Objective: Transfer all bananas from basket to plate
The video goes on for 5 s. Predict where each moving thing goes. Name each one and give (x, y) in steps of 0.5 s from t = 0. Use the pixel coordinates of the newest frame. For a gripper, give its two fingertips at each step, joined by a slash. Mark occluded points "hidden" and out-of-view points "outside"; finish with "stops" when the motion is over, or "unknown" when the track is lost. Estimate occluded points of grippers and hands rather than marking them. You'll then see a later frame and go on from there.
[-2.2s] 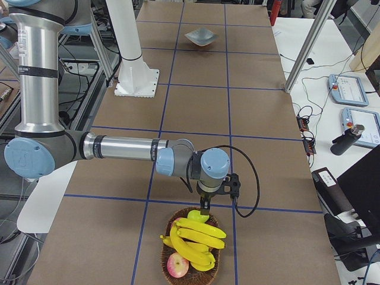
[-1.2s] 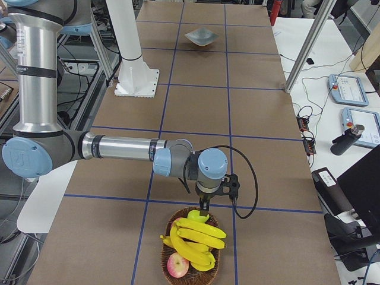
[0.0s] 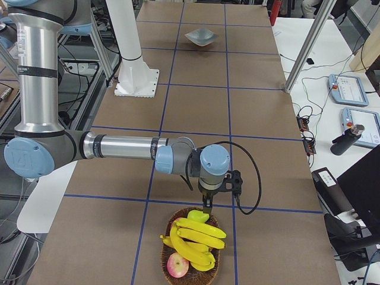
robot's right gripper: (207, 186)/(206, 208) (207, 195)/(206, 219) (199, 220)/(199, 246) (196, 234)/(197, 260) (199, 240)/(199, 267) (195, 244)/(194, 270) (195, 241)/(194, 267) (200, 242)/(200, 268) (198, 244)/(197, 270) (197, 248)/(196, 266) (197, 251)/(197, 263)

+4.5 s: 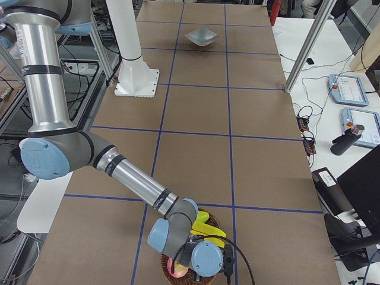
curved yellow banana: hidden hidden (187, 248) (187, 248) (187, 248) (189, 245) (196, 238) (208, 223) (242, 161) (230, 113) (219, 89)
robot's left gripper: outside outside outside outside outside outside outside outside outside outside (229, 13)/(229, 14)
robot's right gripper: (197, 248)/(196, 265) (197, 251)/(197, 263) (202, 248)/(202, 260) (200, 250)/(200, 261) (198, 250)/(198, 262) (199, 251)/(199, 263) (198, 256)/(199, 269) (231, 229)/(233, 242) (256, 160)/(257, 170) (242, 107)/(242, 114) (224, 86)/(224, 92)

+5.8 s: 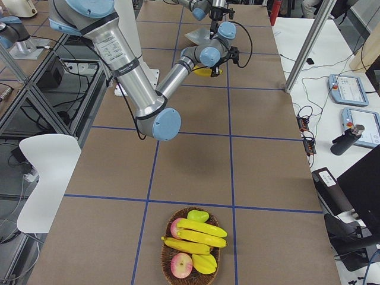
robot's left gripper: (213, 40)/(211, 39) (209, 44)/(206, 41) (204, 50)/(201, 48) (200, 55)/(197, 53) (198, 58)/(196, 56) (199, 59)/(196, 57) (198, 61)/(196, 60) (196, 63)/(195, 62) stops
robot's right gripper: (211, 70)/(212, 76) (208, 67)/(209, 73) (208, 65)/(209, 71) (208, 64)/(209, 70) (208, 60)/(209, 66) (208, 61)/(209, 67) (208, 61)/(209, 67) (208, 61)/(209, 67) (208, 61)/(209, 67) (209, 54)/(211, 68) (213, 54)/(215, 69)

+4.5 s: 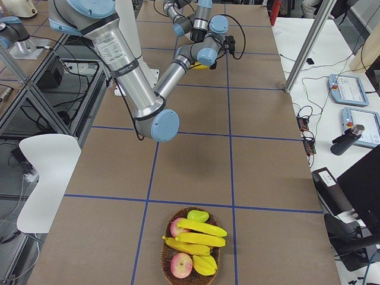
curved yellow banana: (201, 65) hidden hidden hidden (212, 37) (202, 32) (201, 34) stops
robot's left gripper: (193, 64)/(193, 64) (194, 64)/(193, 64) (201, 63)/(201, 63) (214, 48)/(215, 49) (206, 34)/(206, 36) (196, 30)/(196, 33) (196, 32)/(196, 36) (197, 32)/(197, 36) (204, 23)/(202, 30) (211, 12)/(210, 19) (213, 11)/(212, 18)
robot's right gripper: (209, 54)/(211, 68) (214, 54)/(215, 69) (221, 64)/(221, 79) (226, 84)/(227, 100) (229, 104)/(230, 118) (229, 111)/(230, 126) (230, 112)/(231, 126) (230, 111)/(231, 126) (232, 114)/(233, 129) (231, 139)/(235, 155) (227, 178)/(232, 197)

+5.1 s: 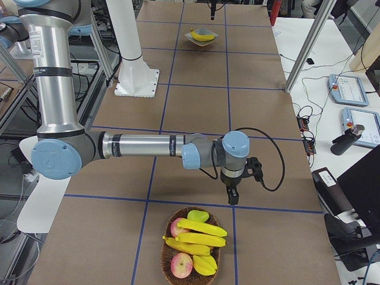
robot's left gripper: (213, 11)/(212, 18) (213, 12)/(213, 18) (214, 12)/(213, 19) (216, 13)/(215, 20) (216, 14)/(215, 20) (216, 14)/(215, 20) (217, 14)/(216, 21) (217, 15)/(216, 22) (217, 18)/(215, 24) stops
robot's right gripper: (226, 182)/(231, 202) (224, 198)/(229, 218) (215, 200)/(220, 219) (218, 205)/(223, 223) (224, 209)/(225, 225) (222, 211)/(223, 226) (220, 218)/(221, 233) (218, 222)/(219, 237) (216, 229)/(217, 238) (214, 230)/(215, 240) (215, 232)/(215, 238)

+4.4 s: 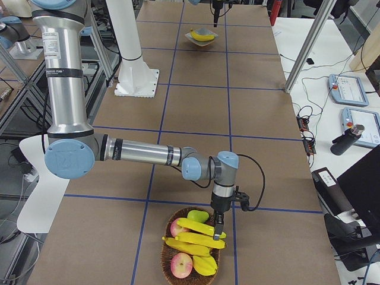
straighter yellow banana: (201, 228) (202, 225) (204, 223) (209, 212) (229, 192) (232, 163) (226, 129) (219, 94) (213, 73) (210, 68) (209, 67)
robot's left gripper: (217, 19)/(215, 25) (217, 19)/(215, 25) (217, 19)/(215, 25) (217, 19)/(216, 26) (218, 20)/(217, 26) (221, 26)/(221, 32) (220, 35)/(222, 38) (218, 38)/(221, 37) (215, 42)/(219, 39) (210, 51)/(214, 48) (207, 58)/(211, 55)
robot's right gripper: (215, 230)/(216, 240) (214, 232)/(215, 239) (219, 228)/(219, 234) (220, 216)/(221, 223) (240, 199)/(243, 204) (255, 153)/(256, 158) (244, 113)/(244, 119) (234, 90)/(232, 95) (225, 73)/(222, 78) (223, 68)/(220, 73) (222, 67)/(219, 72)

